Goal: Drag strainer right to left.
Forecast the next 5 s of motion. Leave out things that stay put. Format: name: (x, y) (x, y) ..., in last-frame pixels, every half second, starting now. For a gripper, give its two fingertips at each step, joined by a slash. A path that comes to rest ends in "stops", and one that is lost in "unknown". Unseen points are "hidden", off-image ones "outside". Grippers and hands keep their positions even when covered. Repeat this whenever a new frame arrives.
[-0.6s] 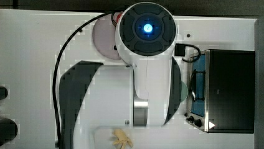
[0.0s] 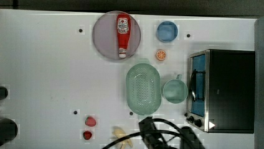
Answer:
green oval strainer: (143, 89) (143, 89) (143, 89) (143, 89) (140, 89) (129, 89) (124, 87) (109, 88) (97, 86) (85, 84) (71, 84)
gripper: outside/(149, 125) (154, 116)/(145, 93) (139, 111)/(134, 93) (134, 91)/(132, 73) (130, 101)/(129, 85) (123, 100)/(121, 84) (111, 96)/(110, 79) (100, 99)/(99, 82) (88, 93)/(88, 77) (73, 93)/(73, 77) (61, 93)/(62, 77)

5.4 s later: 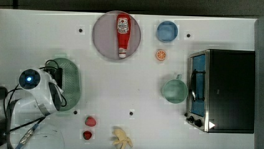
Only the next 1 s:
green oval strainer: (63, 84) (55, 87) (55, 87)
gripper: (54, 93)/(54, 77) (46, 96)/(47, 79) (54, 98)/(53, 82)

